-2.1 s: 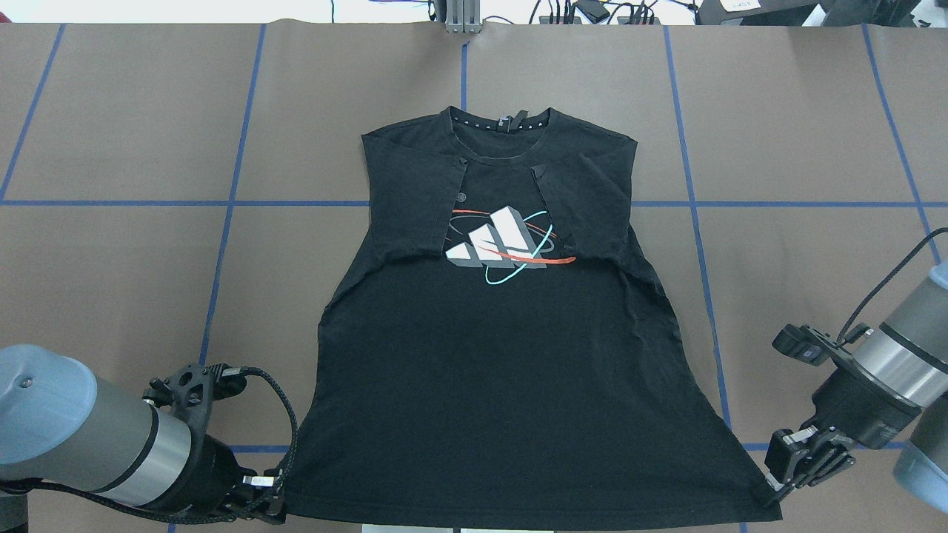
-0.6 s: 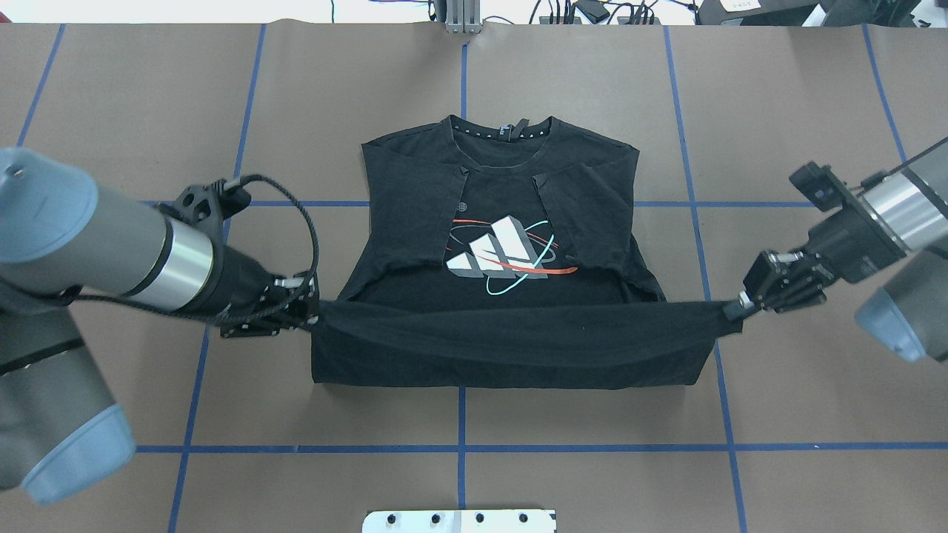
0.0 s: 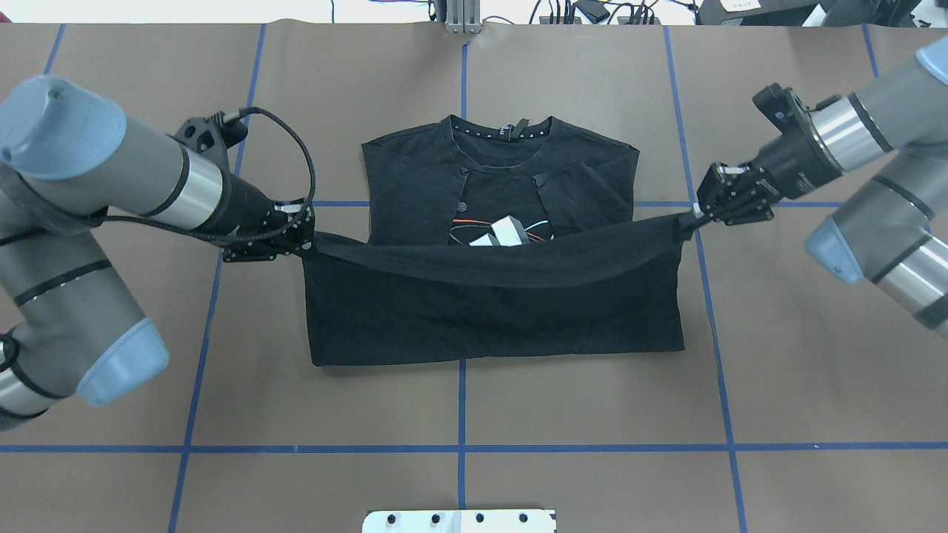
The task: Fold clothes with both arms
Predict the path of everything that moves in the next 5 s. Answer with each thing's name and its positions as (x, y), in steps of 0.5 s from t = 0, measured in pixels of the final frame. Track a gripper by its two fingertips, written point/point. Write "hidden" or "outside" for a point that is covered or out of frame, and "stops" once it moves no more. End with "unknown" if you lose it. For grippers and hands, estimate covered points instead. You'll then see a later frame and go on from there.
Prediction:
black t-shirt: (499, 250) (502, 237) (503, 229) (501, 224) (503, 223) (502, 222) (503, 219) (500, 213) stops
robot's left gripper: (314, 254)/(314, 253) (329, 213)/(329, 213) (326, 191)/(327, 191) (313, 177)/(314, 177) (334, 163)/(334, 163) (339, 161)/(339, 160) (335, 156)/(336, 156) (324, 139)/(324, 139) (318, 142)/(318, 142) (323, 139)/(324, 139) (331, 137)/(332, 136)
robot's right gripper: (681, 227)/(682, 228) (684, 173)/(685, 174) (683, 153)/(684, 153) (686, 147)/(687, 147) (668, 130)/(669, 131) (652, 132)/(654, 133) (661, 121)/(663, 122) (669, 109)/(670, 110) (674, 113)/(676, 114) (671, 109)/(672, 110) (657, 109)/(659, 110)

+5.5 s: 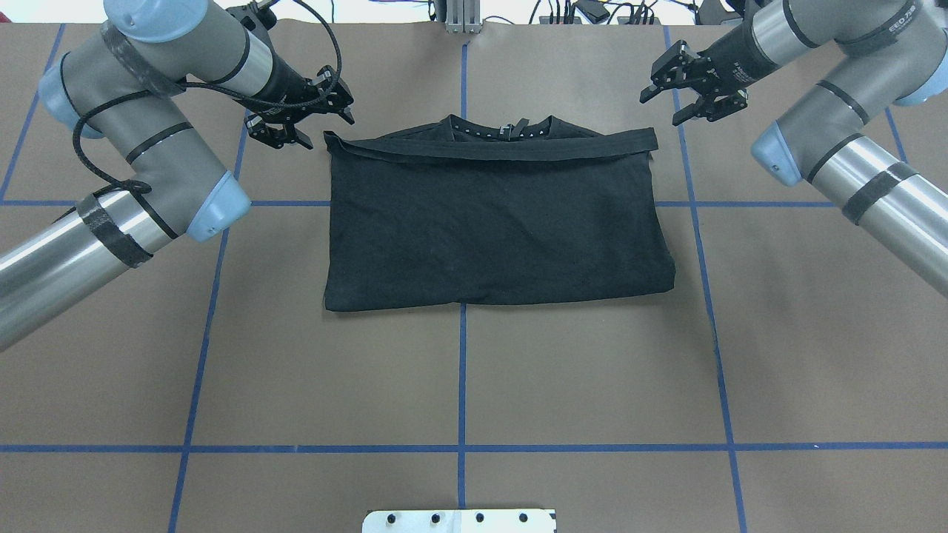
black t-shirt: (496, 218) (496, 218) (496, 218) (496, 218) (496, 218) (495, 220) (490, 236) (484, 278) (489, 320) (492, 332) (492, 332)
robot's left gripper: (315, 143)/(348, 123) (308, 140)/(356, 112) (310, 137)/(358, 108) (311, 135)/(360, 106) (310, 136)/(359, 107) (309, 138)/(357, 109) (304, 140)/(352, 111) (298, 144)/(345, 116) (298, 147)/(346, 118) (300, 158)/(348, 130) (288, 218)/(336, 196)
robot's right gripper: (642, 102)/(668, 120) (646, 120)/(685, 149) (647, 218)/(687, 241) (644, 249)/(685, 269) (641, 260)/(679, 278) (657, 282)/(661, 284) (630, 332)/(632, 333) (579, 432)/(581, 433) (547, 500)/(550, 501) (517, 419)/(558, 433) (518, 318)/(568, 344)

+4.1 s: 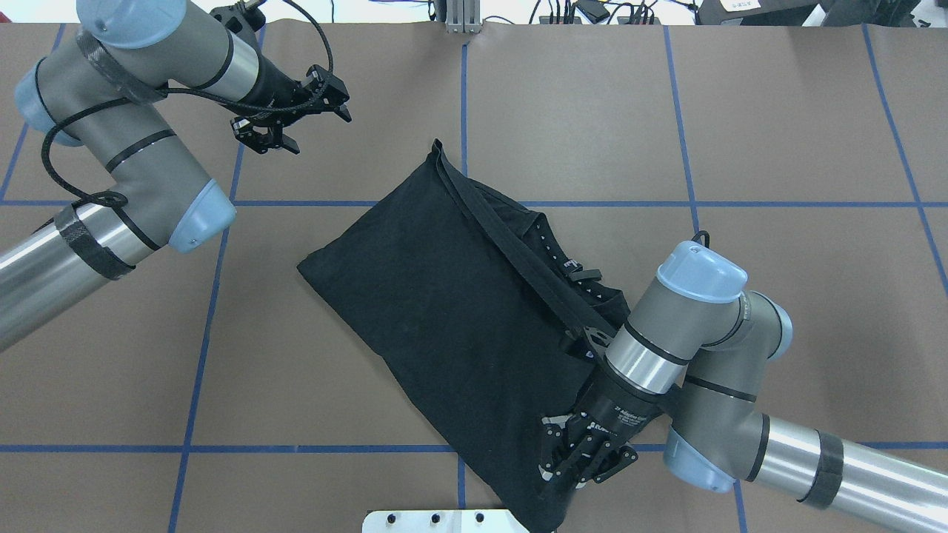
black t-shirt: (492, 332) (492, 332) (492, 332) (492, 332) (492, 332) (492, 332) (492, 332) (488, 329) (476, 321) (464, 313) (456, 303)
robot's left gripper: (300, 148)/(347, 120) (296, 174)/(344, 148) (286, 235)/(333, 213) (283, 264)/(330, 244) (293, 277)/(335, 260) (294, 278)/(332, 264) (297, 278)/(331, 265) (308, 275)/(327, 268) (315, 270)/(316, 270) (295, 243)/(295, 243) (300, 195)/(301, 195)
robot's right gripper: (540, 494)/(551, 497) (514, 382)/(561, 401) (520, 298)/(569, 326) (521, 272)/(569, 302) (523, 268)/(570, 297) (524, 265)/(571, 295) (524, 264)/(571, 294) (524, 264)/(571, 294) (525, 264)/(572, 294) (526, 261)/(573, 291) (528, 254)/(575, 284)

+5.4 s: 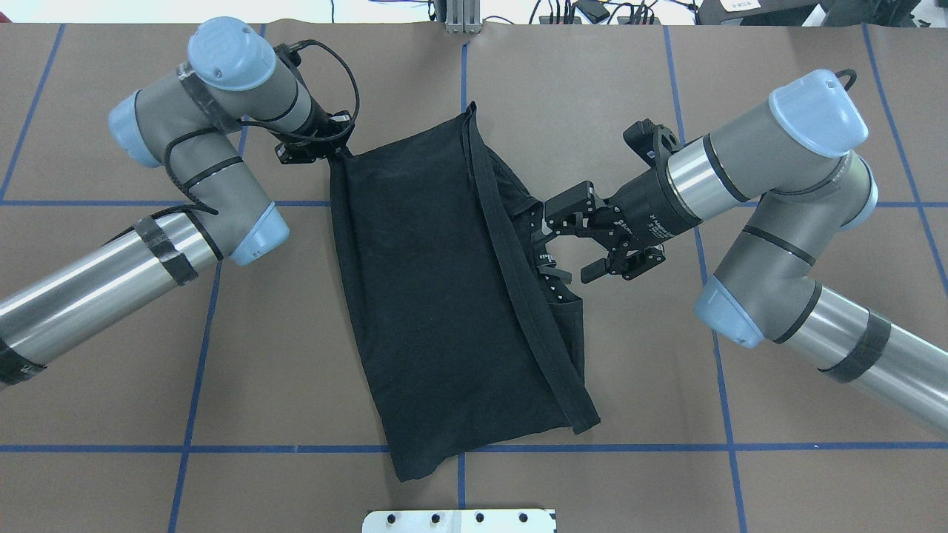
black t-shirt: (456, 289) (452, 270) (448, 256) stops
robot's left gripper: (336, 157)/(337, 156) (363, 116)/(363, 115) (369, 99)/(369, 98) (360, 97)/(382, 84) (322, 91)/(367, 70) (278, 121)/(324, 104) (229, 142)/(276, 129) (201, 154)/(248, 142) (192, 161)/(239, 149) stops
robot's right gripper: (532, 244)/(579, 276) (539, 236)/(584, 269) (541, 235)/(586, 268) (541, 233)/(586, 265) (541, 212)/(586, 246) (534, 209)/(580, 236) (531, 225)/(580, 241) (522, 246)/(578, 250) (488, 298)/(551, 290) (481, 343)/(543, 331) (489, 362)/(546, 343)

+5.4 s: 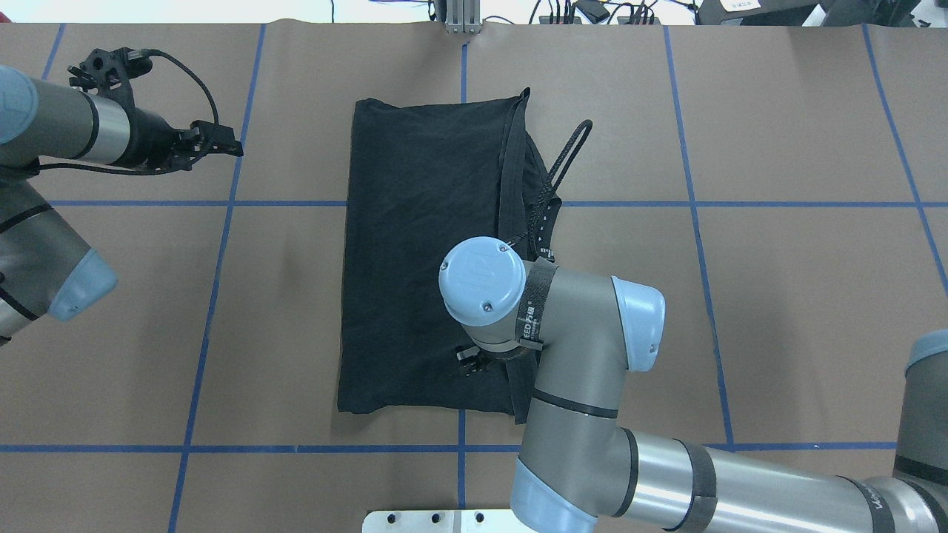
robot's right gripper: (487, 366)/(540, 341) (493, 363)/(545, 337) (499, 359)/(550, 334) (499, 356)/(550, 333) (498, 352)/(548, 329) (505, 347)/(556, 326) (513, 346)/(564, 325) (547, 342)/(598, 321) (587, 352)/(640, 331) (567, 342)/(620, 321) (535, 333)/(587, 313)

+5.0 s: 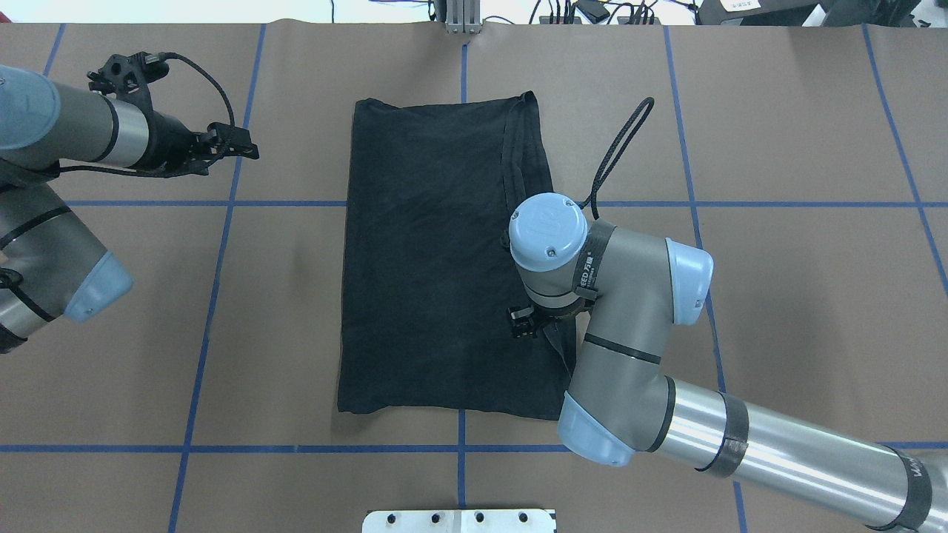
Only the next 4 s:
robot's right gripper: (535, 333)/(587, 313) (538, 336)/(589, 315) (549, 324)/(600, 305) (573, 312)/(624, 294) (569, 306)/(622, 287) (549, 320)/(601, 300) (540, 335)/(591, 313) (548, 327)/(599, 307) (561, 314)/(612, 294)

